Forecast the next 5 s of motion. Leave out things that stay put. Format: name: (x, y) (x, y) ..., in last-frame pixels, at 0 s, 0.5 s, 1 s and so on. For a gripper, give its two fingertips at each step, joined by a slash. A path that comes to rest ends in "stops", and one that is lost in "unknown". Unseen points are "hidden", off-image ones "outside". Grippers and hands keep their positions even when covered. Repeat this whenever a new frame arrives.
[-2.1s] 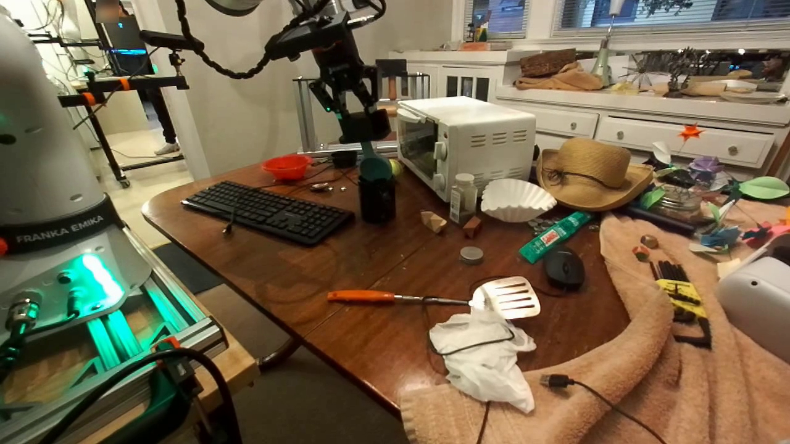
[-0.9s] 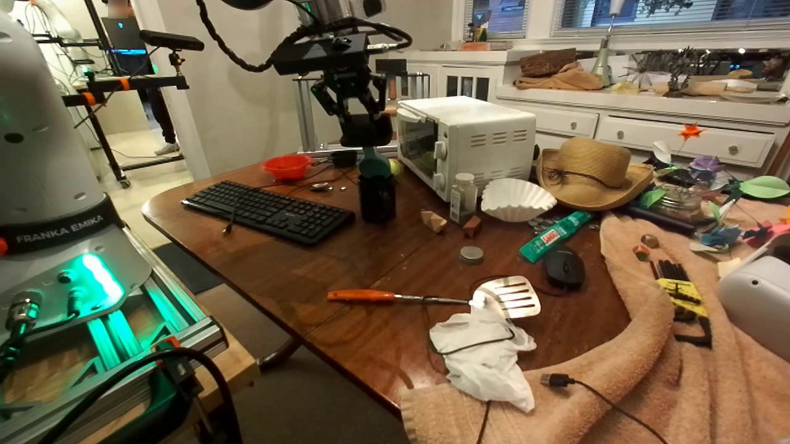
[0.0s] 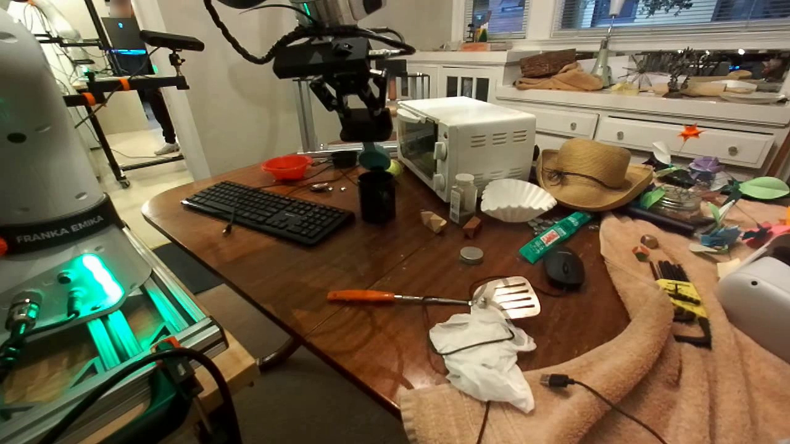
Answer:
teal scoop with black block handle: (369, 141) (369, 142) (370, 143) (370, 144) (372, 145) (375, 145) (372, 146) (368, 147) (365, 147) (371, 144) (385, 142)
gripper: (372, 123)/(351, 124) (371, 125)/(351, 127) (374, 131)/(353, 132) (374, 129)/(352, 130) (373, 126)/(352, 128) (379, 130)/(358, 132) (371, 135)/(350, 137) (369, 134)/(348, 135) (369, 134)/(347, 134) (375, 132)/(353, 132) (390, 128)/(368, 130)

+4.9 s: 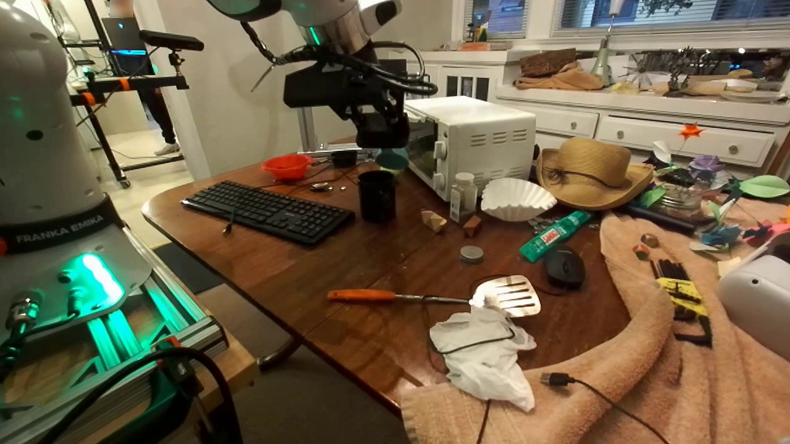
teal scoop with black block handle: (385, 142) (384, 145) (372, 132) (336, 116) (298, 100) (303, 93) (320, 90) (327, 86) (331, 83) (337, 81) (339, 84)
gripper: (388, 128)/(367, 130) (387, 130)/(365, 133) (380, 115)/(358, 121) (337, 87)/(315, 94) (300, 77)/(281, 83) (308, 72)/(291, 77) (325, 70)/(310, 75) (331, 69)/(316, 73) (335, 65)/(320, 70) (344, 66)/(330, 70) (343, 66)/(330, 70)

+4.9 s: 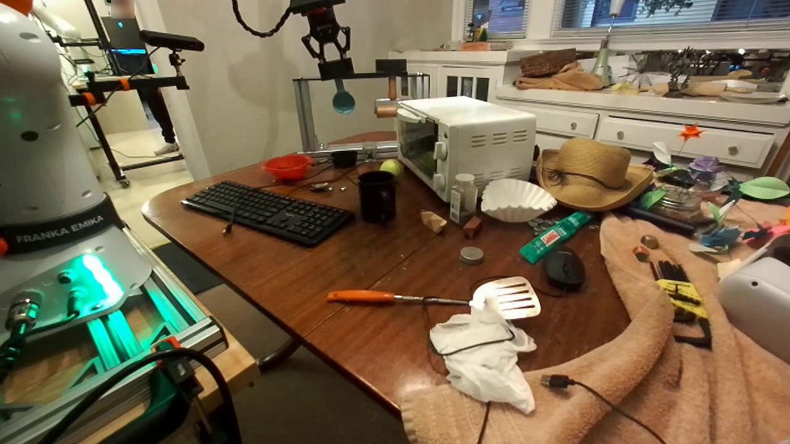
gripper: (343, 67)/(330, 71) (346, 63)/(332, 66) (346, 67)/(332, 70) (347, 67)/(333, 70) (345, 68)/(331, 70) (343, 68)/(329, 70) (346, 67)/(327, 69) (346, 56)/(318, 60) (342, 29)/(313, 35) (345, 34)/(319, 39) (347, 47)/(325, 52)

